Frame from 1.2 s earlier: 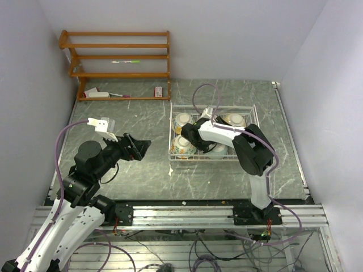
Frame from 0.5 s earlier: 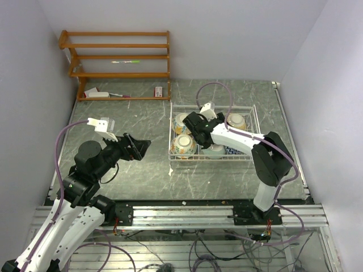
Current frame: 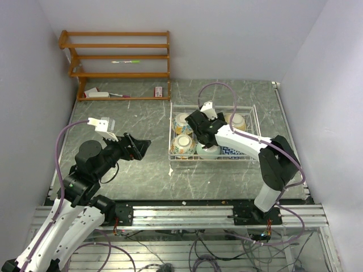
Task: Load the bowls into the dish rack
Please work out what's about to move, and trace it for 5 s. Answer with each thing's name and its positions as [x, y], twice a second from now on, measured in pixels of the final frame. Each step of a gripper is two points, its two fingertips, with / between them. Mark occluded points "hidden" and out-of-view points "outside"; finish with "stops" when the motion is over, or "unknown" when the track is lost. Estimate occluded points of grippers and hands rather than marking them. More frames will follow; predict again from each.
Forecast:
robot's right gripper: [217, 132]/[228, 129] [215, 134]/[235, 131] [227, 136]/[247, 139] [229, 138]/[245, 142] [239, 136]/[245, 137] [232, 136]/[252, 140] [229, 139]/[246, 143] [234, 137]/[243, 139] [238, 138]/[245, 140] [243, 139]/[250, 140] [228, 126]/[248, 129]

